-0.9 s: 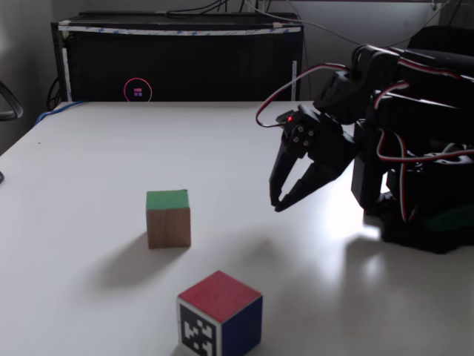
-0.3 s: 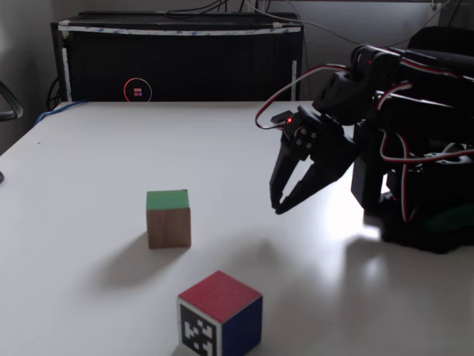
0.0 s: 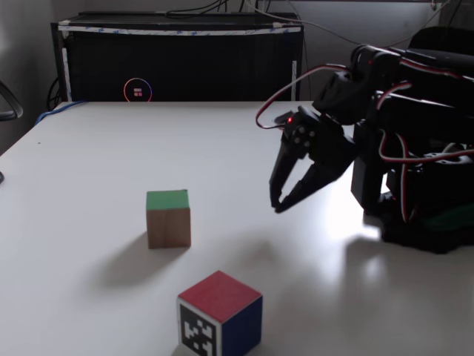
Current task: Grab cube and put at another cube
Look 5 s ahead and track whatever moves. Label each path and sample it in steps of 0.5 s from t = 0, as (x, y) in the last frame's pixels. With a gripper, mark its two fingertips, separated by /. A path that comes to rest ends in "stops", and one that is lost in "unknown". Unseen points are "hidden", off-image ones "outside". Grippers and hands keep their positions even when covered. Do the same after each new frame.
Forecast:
wooden cube with green top: (168, 219) (168, 219) (168, 219) (168, 219) (168, 219) (168, 219) (188, 199) (207, 179) (225, 224) (224, 251) (215, 264)
gripper: (277, 211)/(277, 211) (241, 139)/(241, 139) (206, 155)/(144, 136) (209, 187)/(144, 182) (201, 211)/(138, 215) (192, 225)/(136, 230) (184, 219)/(147, 220) (214, 181)/(171, 173) (242, 233)/(197, 235) (238, 253)/(191, 257) (235, 264)/(186, 271)

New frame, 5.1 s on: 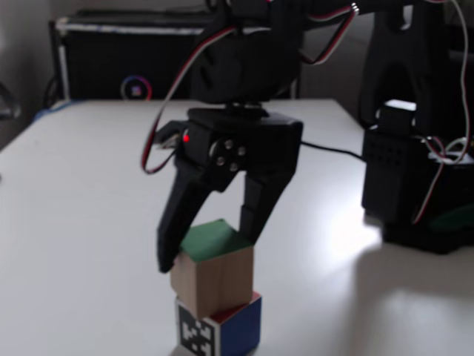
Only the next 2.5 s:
gripper: (235, 266)/(175, 275) (275, 219)/(198, 223) (217, 123)/(214, 118) (239, 186)/(239, 186) (275, 207)/(275, 207) (277, 208)/(277, 208)

